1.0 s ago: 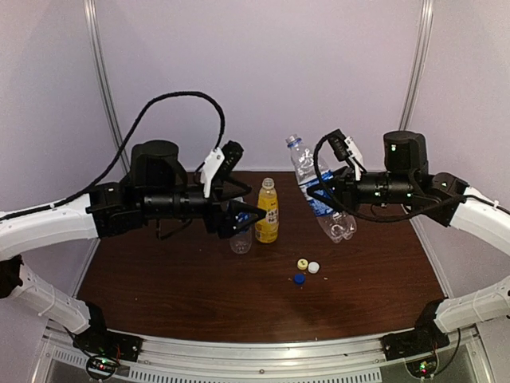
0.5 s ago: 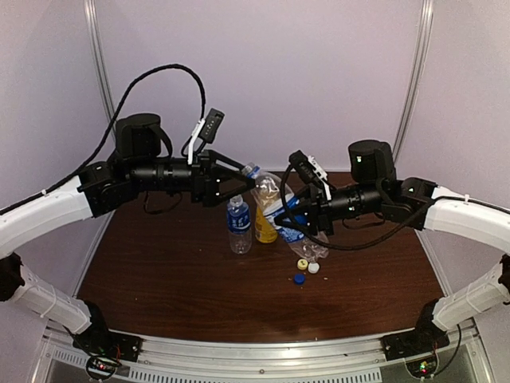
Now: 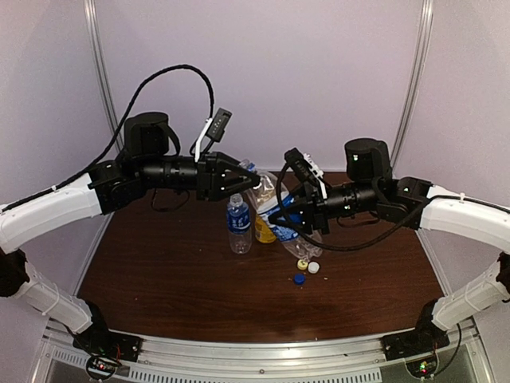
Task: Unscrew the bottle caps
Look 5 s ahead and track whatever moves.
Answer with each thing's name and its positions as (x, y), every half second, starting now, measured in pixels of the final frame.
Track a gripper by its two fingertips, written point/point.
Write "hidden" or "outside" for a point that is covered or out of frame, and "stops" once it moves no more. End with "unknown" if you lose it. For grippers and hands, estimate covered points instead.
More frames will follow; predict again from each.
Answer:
large clear bottle with blue and white label: (281, 213) (274, 208) (235, 213) (196, 215) (201, 207) (220, 205) (224, 205) stops
robot's left gripper: (256, 174)/(259, 180) (255, 170)/(256, 173) (213, 178)/(219, 184) (187, 185)/(196, 191) (197, 181)/(205, 184) (217, 178)/(225, 181) (219, 180)/(227, 183) (220, 178)/(233, 184) (212, 170)/(233, 179) (178, 143)/(206, 152) (152, 163)/(180, 170)
robot's right gripper: (269, 221)/(270, 211) (267, 221)/(269, 206) (275, 197)/(293, 182) (281, 192)/(306, 181) (284, 189)/(311, 179) (288, 196)/(314, 185) (288, 196)/(314, 186) (288, 197)/(314, 187) (289, 199)/(315, 189) (309, 186)/(336, 182) (331, 173)/(360, 173)

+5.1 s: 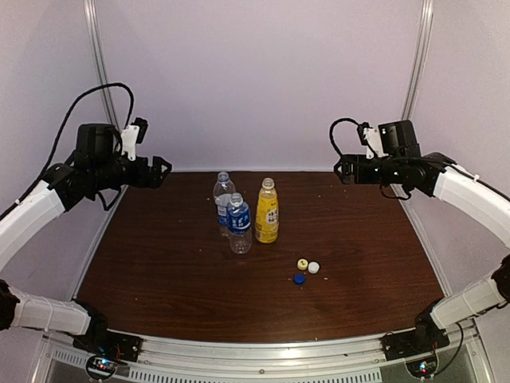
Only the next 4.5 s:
robot's left gripper: (144, 163)/(172, 168) (130, 178)/(159, 181) (125, 167)/(154, 170) (139, 168)/(168, 179) (119, 175)/(149, 186) (118, 187)/(148, 199) (117, 189)/(147, 201) stops
robot's right gripper: (335, 169)/(364, 170) (347, 174)/(375, 173) (367, 169)/(396, 168) (377, 177)/(406, 175) (381, 185)/(410, 182) (383, 193)/(411, 190) (382, 194)/(411, 191) (381, 193)/(410, 190) (379, 196)/(408, 192) (380, 198)/(409, 194)

